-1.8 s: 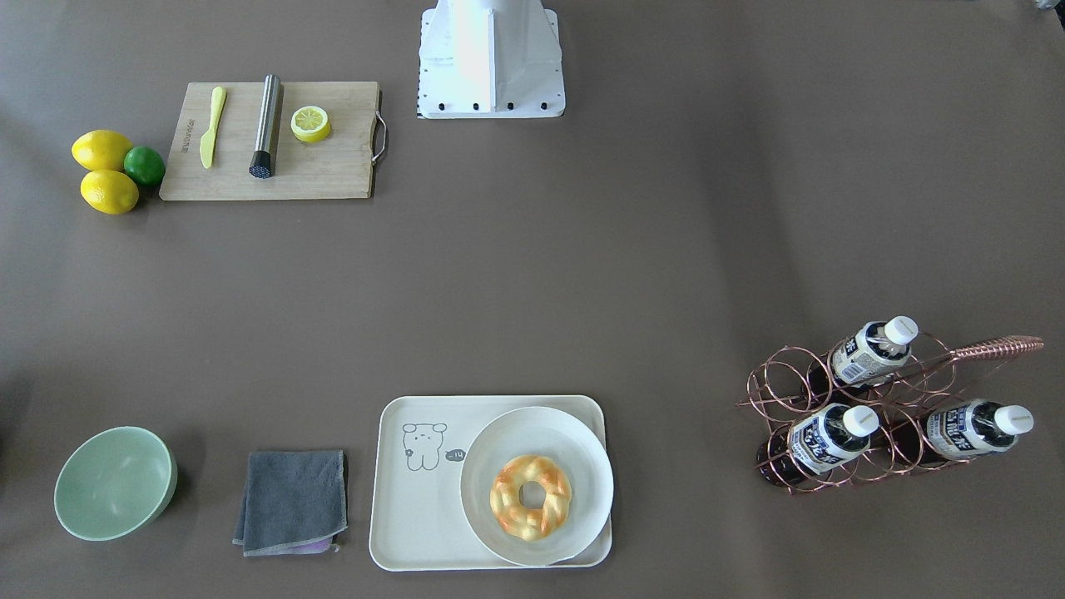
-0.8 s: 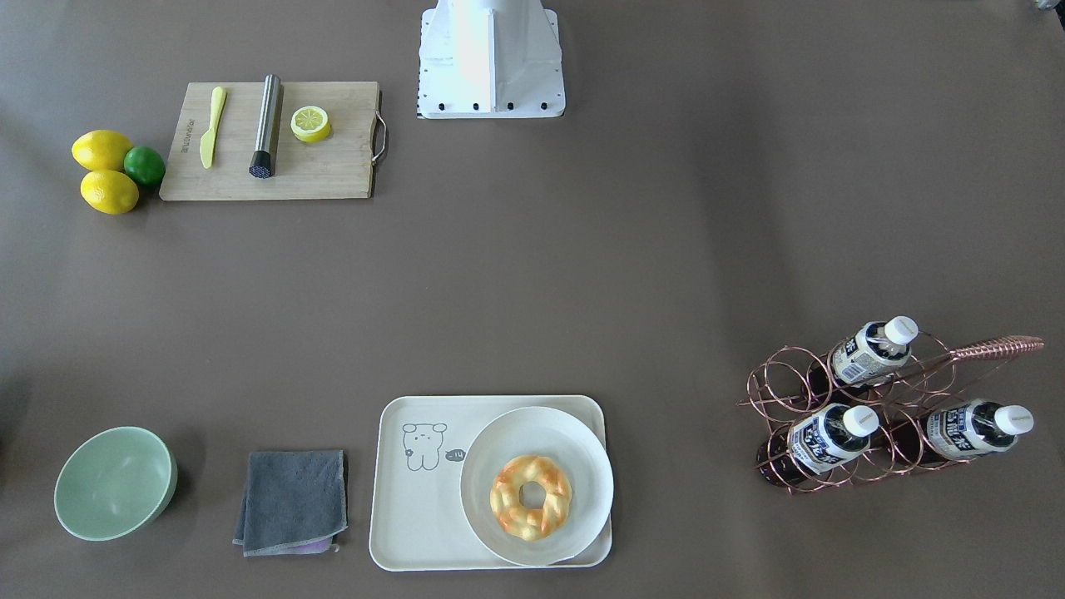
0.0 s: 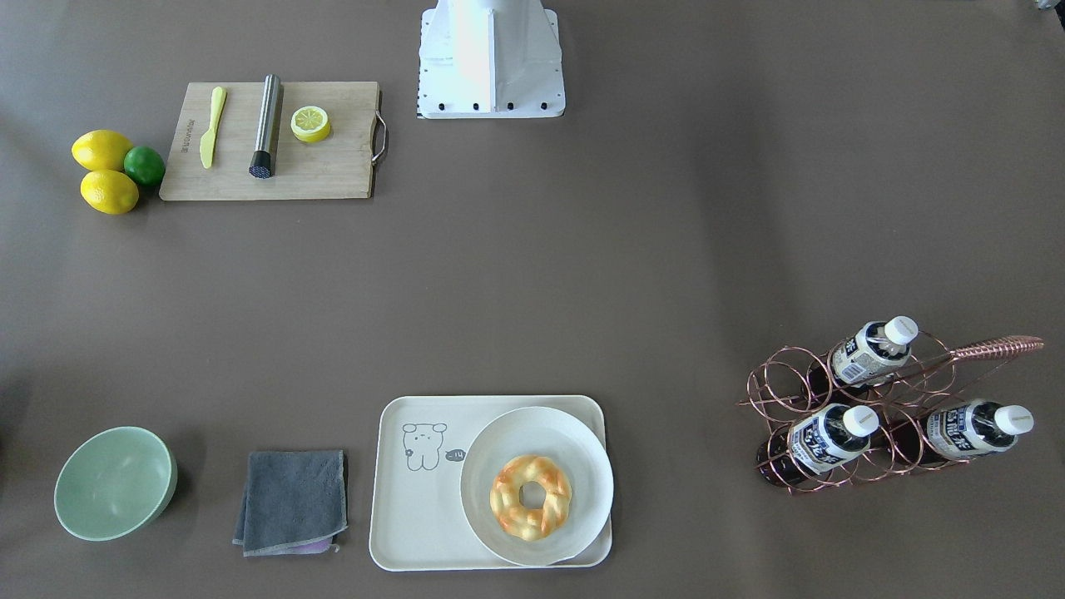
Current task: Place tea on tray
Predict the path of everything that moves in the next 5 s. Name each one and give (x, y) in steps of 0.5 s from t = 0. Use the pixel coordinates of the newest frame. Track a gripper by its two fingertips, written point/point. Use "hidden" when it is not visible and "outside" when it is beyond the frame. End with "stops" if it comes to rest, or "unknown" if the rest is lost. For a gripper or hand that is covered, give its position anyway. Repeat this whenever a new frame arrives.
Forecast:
robot's left gripper: outside outside outside outside outside outside outside/(1054, 186) (999, 223)/(936, 219) (938, 268)/(876, 268) (935, 319)/(873, 319) (926, 328)/(878, 328)

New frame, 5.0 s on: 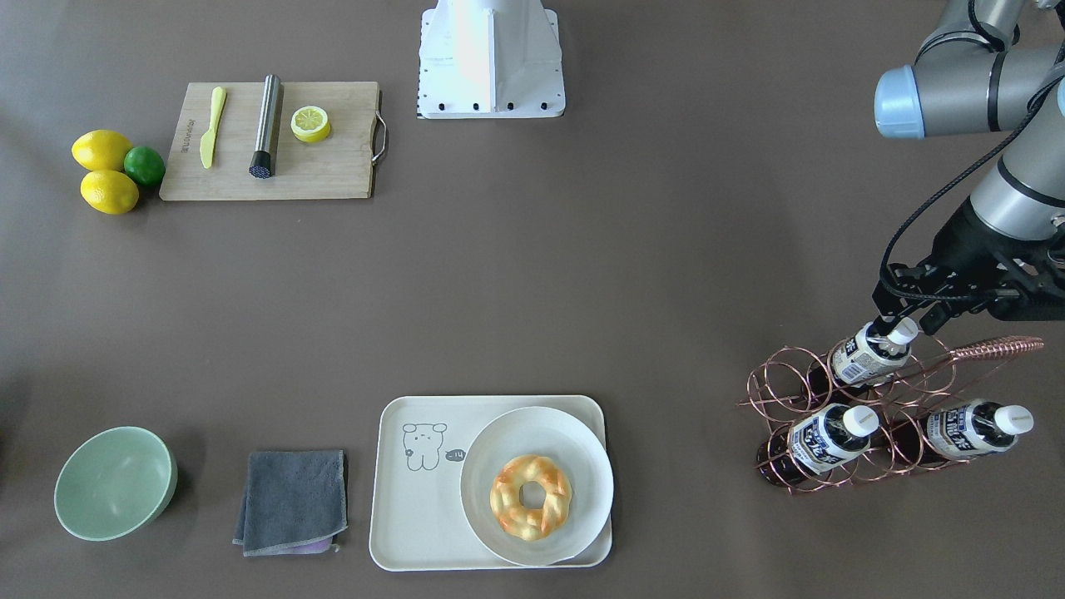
tea bottle with white cap: (859, 359) (878, 348) (898, 336) (877, 321) (762, 297) (646, 274) (560, 253) (532, 239) (504, 224) stops
robot's left gripper: (926, 328)/(878, 328) (914, 329)/(890, 330) (956, 314)/(930, 314) (989, 264)/(961, 263) (916, 225)/(887, 225) (715, 204)/(687, 205) (563, 208)/(536, 209) (523, 189)/(498, 189) (513, 178)/(488, 178) stops

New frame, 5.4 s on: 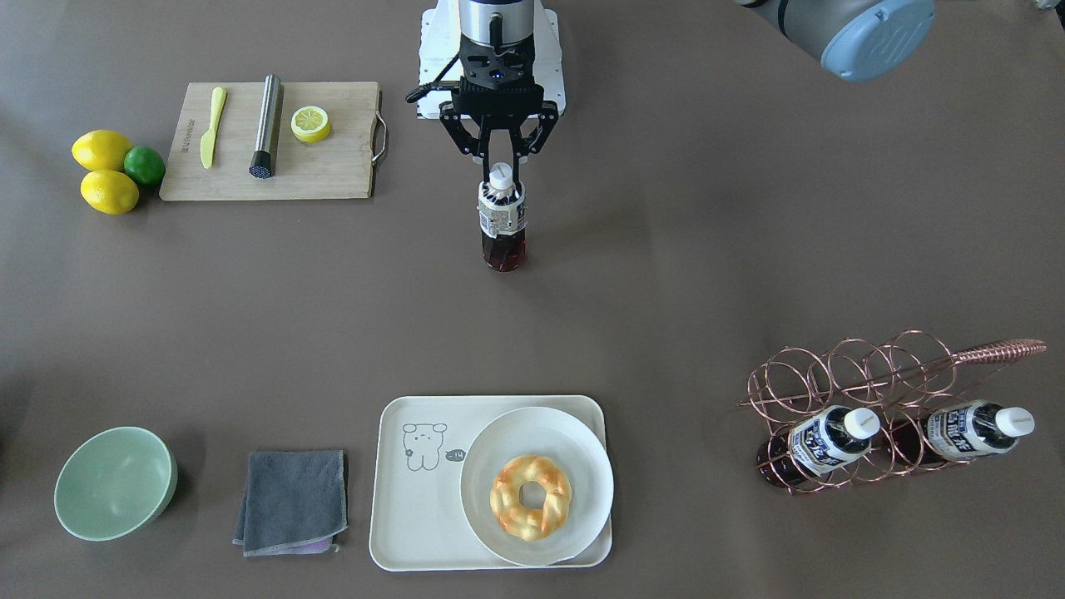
tea bottle with white cap: (503, 221) (505, 222) (507, 223) (508, 223) (508, 223) (508, 223) (508, 223) (508, 223) (503, 227) (476, 253) (450, 293)
robot's left gripper: (514, 178)/(489, 178) (513, 174)/(485, 174) (532, 160)/(486, 158) (633, 183)/(579, 181) (779, 219)/(722, 215) (902, 236)/(845, 228) (942, 240)/(882, 231) (944, 238)/(882, 229) (945, 239)/(882, 230) (945, 239)/(882, 230) (970, 219)/(907, 210)
robot's right gripper: outside outside outside (112, 242)/(32, 260) (367, 199)/(295, 210) (488, 165)/(416, 172) (537, 171)/(467, 175) (540, 186)/(478, 188) (529, 192)/(491, 194) (510, 208)/(485, 210) (447, 271)/(419, 273)

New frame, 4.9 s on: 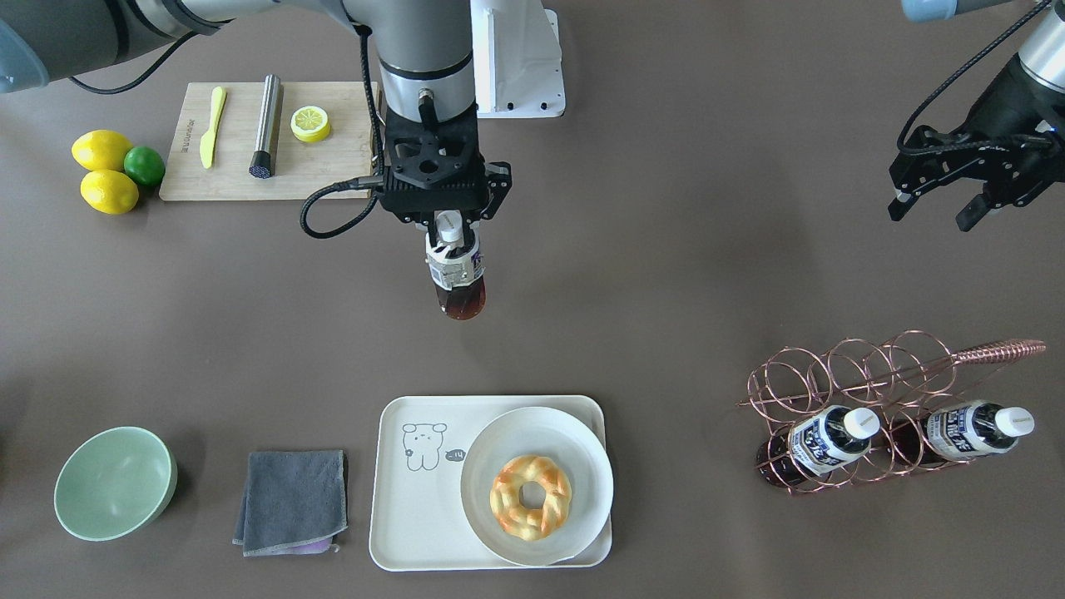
tea bottle with white cap: (456, 271) (434, 350) (412, 429) (403, 463) stops
robot's left gripper: (959, 225)/(895, 216) (994, 212)/(933, 202) (1055, 186)/(994, 177) outside/(1017, 170) outside/(1014, 167) outside/(1019, 170) outside outside outside outside outside
robot's right gripper: (470, 243)/(444, 244) (407, 375)/(376, 377) (400, 451)/(371, 454) (415, 453)/(385, 456) (418, 459)/(388, 463) (427, 445)/(345, 457) (219, 413)/(137, 426) outside outside outside outside

